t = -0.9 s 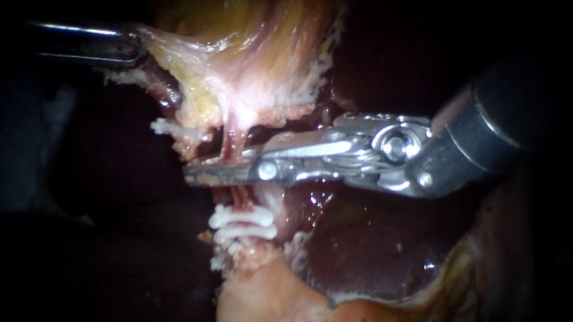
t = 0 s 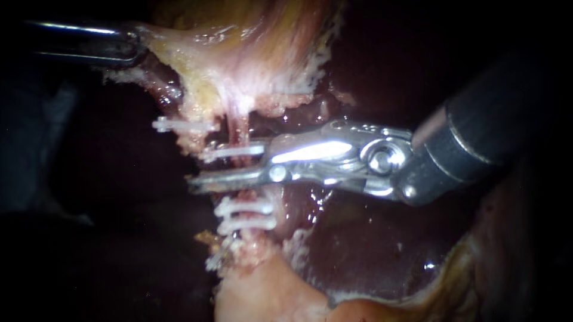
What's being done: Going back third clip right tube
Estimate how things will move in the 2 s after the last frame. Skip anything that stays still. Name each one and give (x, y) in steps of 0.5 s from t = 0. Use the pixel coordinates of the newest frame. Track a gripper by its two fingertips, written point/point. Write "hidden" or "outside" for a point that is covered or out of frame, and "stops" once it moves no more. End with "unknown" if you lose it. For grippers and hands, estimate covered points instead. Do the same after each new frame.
white surgical clip: (233, 153) (237, 146) (237, 145) (242, 145) (259, 148)
yellowish gallbladder with tube: (244, 58) (245, 55) (245, 55) (250, 55) (257, 60)
left gripper: (144, 38)/(142, 57) (144, 38)/(142, 56) (144, 38)/(142, 56) (152, 38)/(151, 56) (180, 50)/(177, 70)
right gripper: (199, 157)/(189, 184) (212, 133)/(204, 175) (294, 140)/(292, 198) (327, 148)/(327, 206) (340, 151)/(341, 209)

